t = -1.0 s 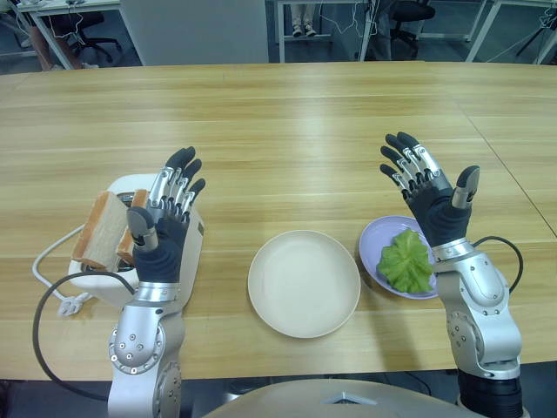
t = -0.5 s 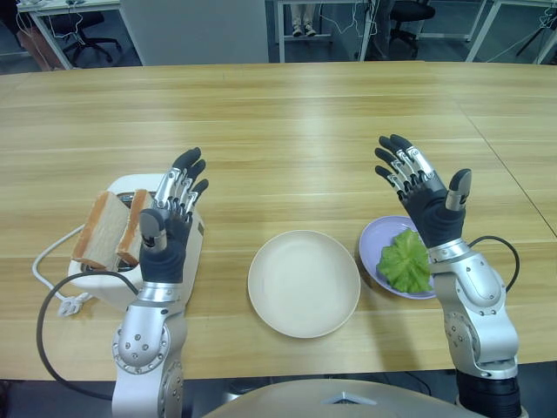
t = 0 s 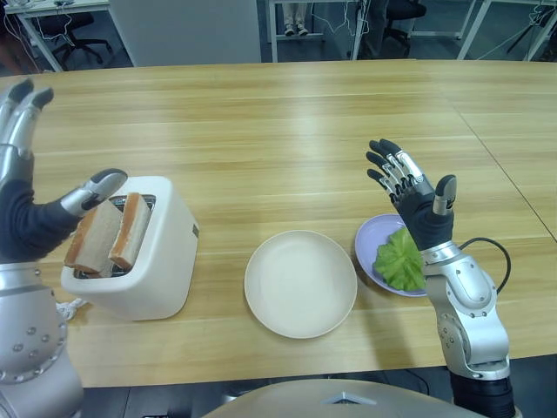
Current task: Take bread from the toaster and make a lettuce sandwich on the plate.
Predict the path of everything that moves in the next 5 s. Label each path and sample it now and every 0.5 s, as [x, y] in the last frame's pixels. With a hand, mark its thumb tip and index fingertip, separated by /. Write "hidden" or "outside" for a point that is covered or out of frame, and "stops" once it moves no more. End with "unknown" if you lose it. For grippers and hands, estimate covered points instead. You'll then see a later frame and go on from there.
bread slice: [103, 234] [103, 234] [103, 234] [106, 230] [106, 218] [98, 179] [151, 142] [259, 243] [304, 286] [306, 290] [309, 294]
green lettuce leaf: [406, 261] [406, 261] [406, 261] [406, 261] [406, 261] [408, 262] [405, 258] [401, 249] [376, 252] [338, 265] [299, 277]
left robot hand: [124, 175]/[50, 91] [130, 220]/[71, 180] [114, 212]/[51, 180] [118, 226]/[72, 202] [112, 225]/[82, 205] [98, 185]/[61, 160] [151, 153]/[110, 117] [258, 240]/[242, 212] [276, 260]/[258, 225] [235, 236]/[198, 184] [193, 211]/[138, 143]
right robot hand: [451, 177]/[382, 140] [453, 182]/[386, 145] [456, 186]/[389, 148] [466, 189]/[398, 149] [454, 205]/[405, 160] [422, 264]/[425, 211] [419, 276]/[415, 227] [413, 259]/[405, 232] [389, 258]/[380, 239] [355, 268]/[346, 249] [321, 279]/[311, 259]

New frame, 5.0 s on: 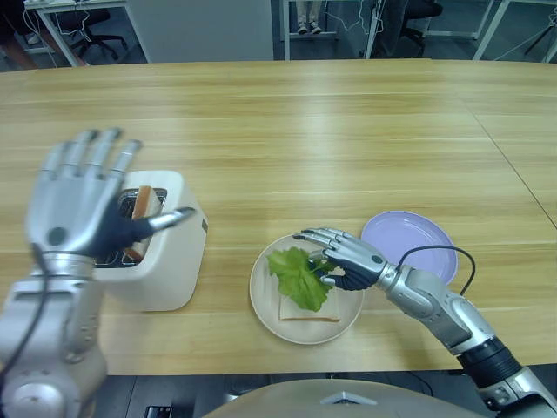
bread slice: [309, 294] [309, 294] [309, 294] [309, 294] [309, 294] [308, 294] [307, 293] [303, 287] [302, 281] [304, 275] [297, 246]
bread slice: [141, 227] [141, 225] [146, 218] [171, 191] [195, 164] [233, 197] [273, 245] [302, 279] [296, 272] [300, 264] [293, 236]
green lettuce leaf: [299, 277] [297, 281] [296, 284] [298, 284] [299, 284] [298, 283] [296, 281] [292, 275] [293, 263] [295, 255] [288, 229]
beige plate: [306, 288] [306, 288] [306, 288] [306, 288] [306, 288] [306, 288] [305, 287] [300, 281] [299, 273] [304, 266] [296, 238]
left robot hand: [193, 211]/[138, 143] [186, 219]/[135, 172] [182, 220]/[136, 190] [190, 190]/[154, 162] [198, 160]/[171, 134] [232, 189]/[213, 167] [272, 232]/[260, 214] [308, 264]/[298, 244] [314, 213]/[305, 147] [268, 279]/[278, 259] [266, 258]/[274, 242]
right robot hand: [321, 279]/[311, 259] [314, 294]/[299, 254] [312, 306]/[293, 248] [329, 307]/[307, 238] [346, 308]/[321, 228] [340, 327]/[314, 251] [328, 350]/[301, 283] [310, 360]/[285, 302] [300, 346]/[281, 297] [332, 307]/[319, 295] [326, 283]/[315, 271]

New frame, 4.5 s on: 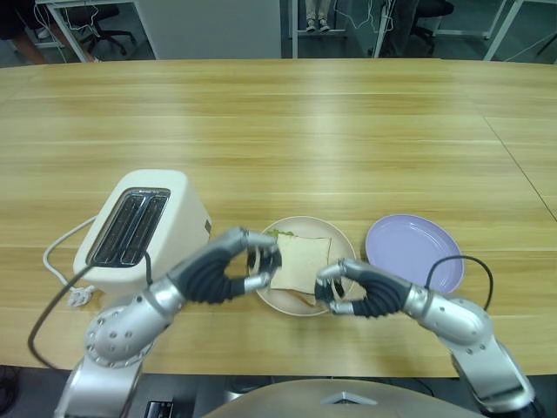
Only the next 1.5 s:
bread slice: [304, 275] [297, 246] [290, 217] [284, 187]
bread slice: [300, 264] [293, 236] [286, 209] [279, 181]
green lettuce leaf: [295, 255] [288, 229] [281, 203] [274, 177]
beige plate: [304, 266] [296, 238] [288, 210] [280, 182]
left robot hand: [268, 279]/[278, 259] [266, 258]/[274, 242] [265, 237]/[269, 224] [263, 217]/[265, 206]
right robot hand: [332, 307]/[319, 295] [326, 283]/[315, 271] [319, 258]/[310, 247] [312, 233]/[305, 223]

